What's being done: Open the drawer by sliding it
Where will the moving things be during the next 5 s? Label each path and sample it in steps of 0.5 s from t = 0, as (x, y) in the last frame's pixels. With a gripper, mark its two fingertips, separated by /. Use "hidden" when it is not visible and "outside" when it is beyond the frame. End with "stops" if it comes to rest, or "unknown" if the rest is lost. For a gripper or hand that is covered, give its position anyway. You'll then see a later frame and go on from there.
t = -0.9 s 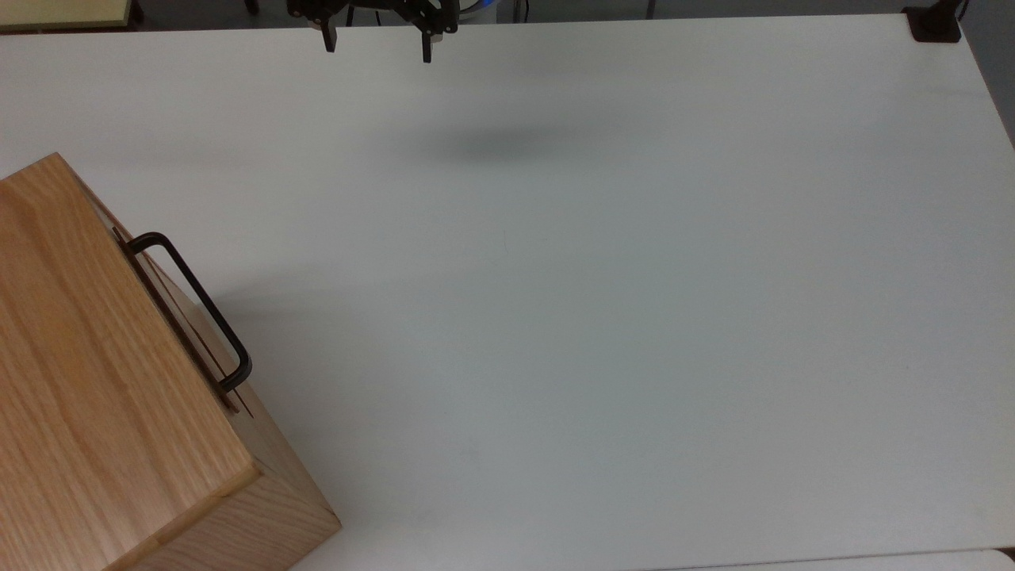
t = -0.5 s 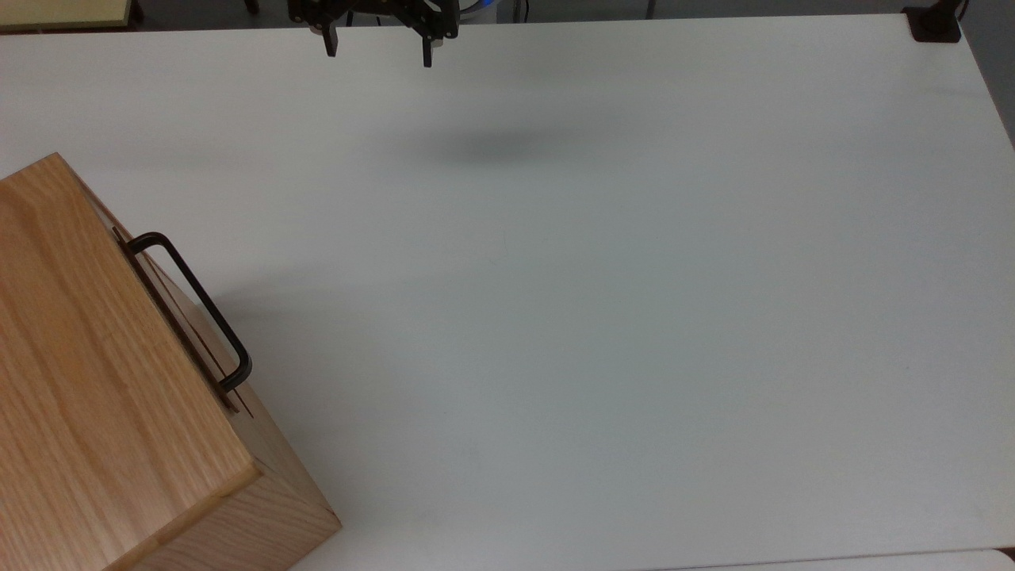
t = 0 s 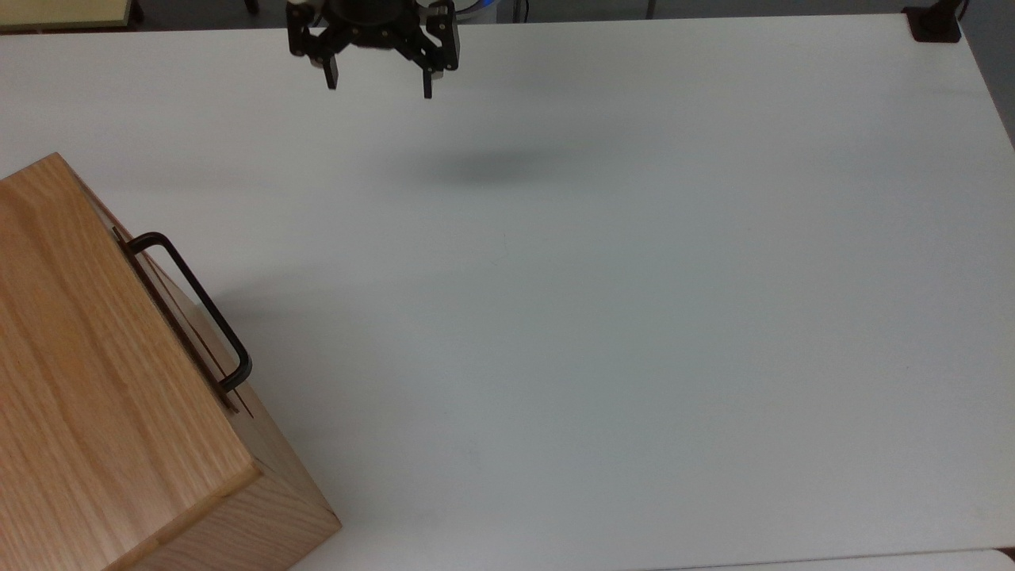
wooden drawer with black handle: (103, 362) (103, 362) (103, 362) (103, 362) (103, 362) (103, 362) (104, 362) (137, 345) (198, 312) (256, 281) (275, 271)
gripper: (339, 87)/(425, 94) (306, 133)/(399, 130) (268, 190)/(361, 180) (218, 264)/(307, 257) (171, 300)/(242, 295) (184, 311)/(217, 308) (196, 313)/(214, 311) (211, 304)/(229, 303) (287, 257)/(304, 257) (348, 222)/(363, 222) (375, 204)/(403, 205)

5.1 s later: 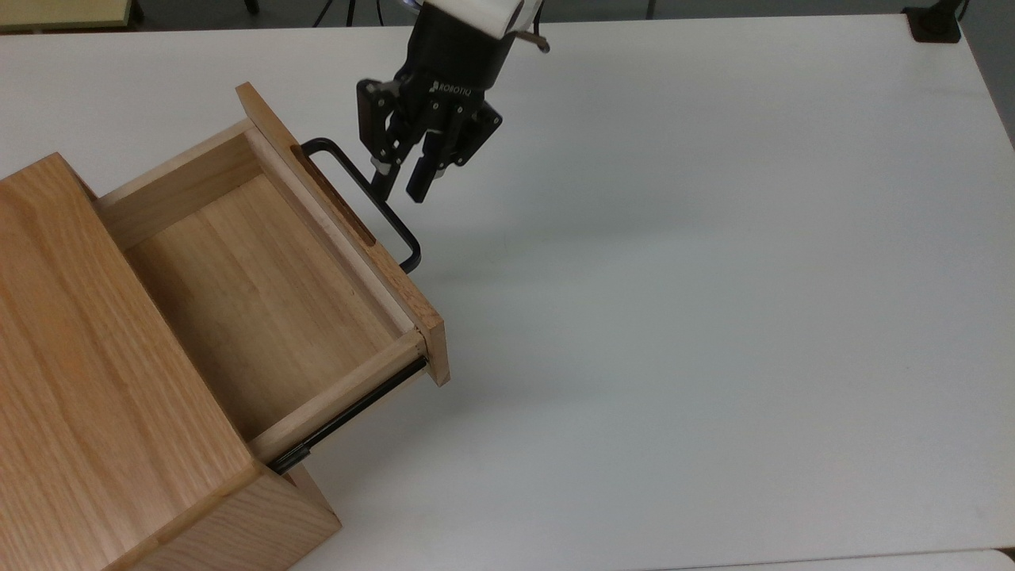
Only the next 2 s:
gripper: (378, 196)/(412, 198) (402, 144)/(468, 146) (401, 48)/(483, 49) (366, 21)/(454, 30) (347, 25)/(434, 36)

